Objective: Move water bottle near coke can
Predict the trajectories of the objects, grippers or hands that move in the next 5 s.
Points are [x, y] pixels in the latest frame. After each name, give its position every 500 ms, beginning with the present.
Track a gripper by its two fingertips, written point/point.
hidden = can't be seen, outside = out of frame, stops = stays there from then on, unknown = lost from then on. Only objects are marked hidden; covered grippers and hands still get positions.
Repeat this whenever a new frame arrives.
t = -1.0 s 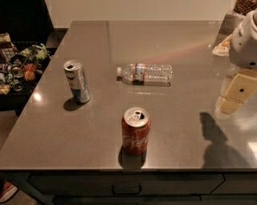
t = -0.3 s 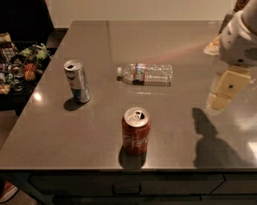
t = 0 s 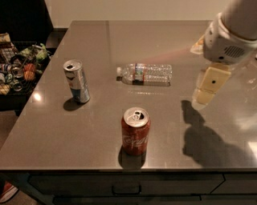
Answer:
clear plastic water bottle: [145, 73] [145, 73] [145, 73] [145, 73] [145, 73] [145, 74] [145, 75] [146, 82] [146, 90] [143, 98] [142, 105]
robot gripper with tan fingers: [198, 107]/[192, 50] [182, 102]/[178, 53] [172, 99]/[169, 56] [167, 96]/[165, 59] [162, 93]/[161, 61] [160, 91]/[159, 64] [161, 87]/[161, 67] [164, 96]/[165, 75] [167, 105]/[168, 83] [165, 114]/[165, 91] [165, 121]/[164, 98]

